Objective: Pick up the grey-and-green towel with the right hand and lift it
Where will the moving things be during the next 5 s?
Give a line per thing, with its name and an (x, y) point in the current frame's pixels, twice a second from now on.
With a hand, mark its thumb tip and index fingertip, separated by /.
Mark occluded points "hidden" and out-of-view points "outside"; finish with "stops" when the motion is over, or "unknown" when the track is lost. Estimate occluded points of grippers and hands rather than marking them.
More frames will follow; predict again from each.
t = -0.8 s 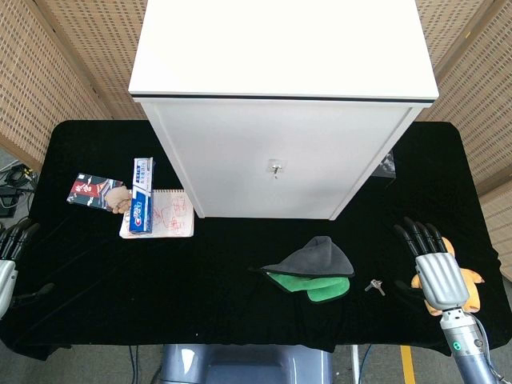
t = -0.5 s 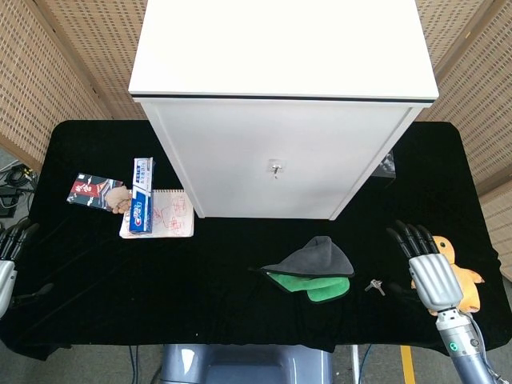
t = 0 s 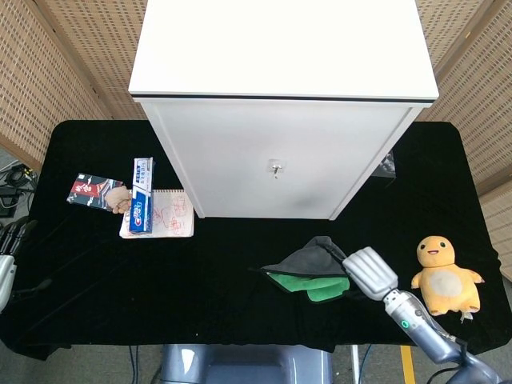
grey-and-green towel: (312, 270) (312, 270) (312, 270) (313, 269) (313, 267) (307, 260) (301, 252) (297, 249) (296, 248) (300, 241) (302, 240)
right robot hand: (344, 294)/(318, 244) (310, 300)/(285, 256) (302, 294)/(279, 254) (293, 284)/(273, 268) (289, 280)/(273, 272) (287, 264)/(282, 254) (287, 243)/(291, 232) (293, 224)/(294, 215) (295, 222)/(294, 211) (301, 219)/(301, 203) (303, 219)/(303, 203)

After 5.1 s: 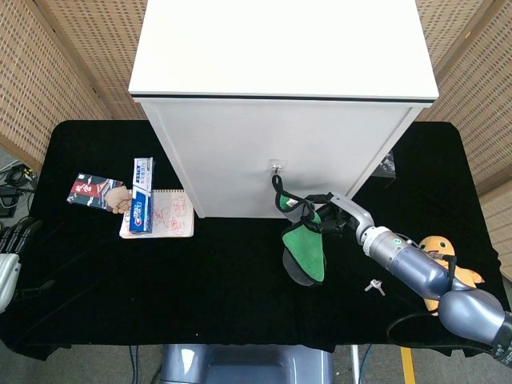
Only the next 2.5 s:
grey-and-green towel: (302, 240) (304, 242) (293, 237) (291, 233) (288, 230) (286, 227)
right robot hand: (303, 219)/(303, 203) (303, 222)/(303, 206) (294, 236)/(291, 200) (326, 246)/(322, 203) (359, 257)/(353, 205) (385, 265)/(378, 207)

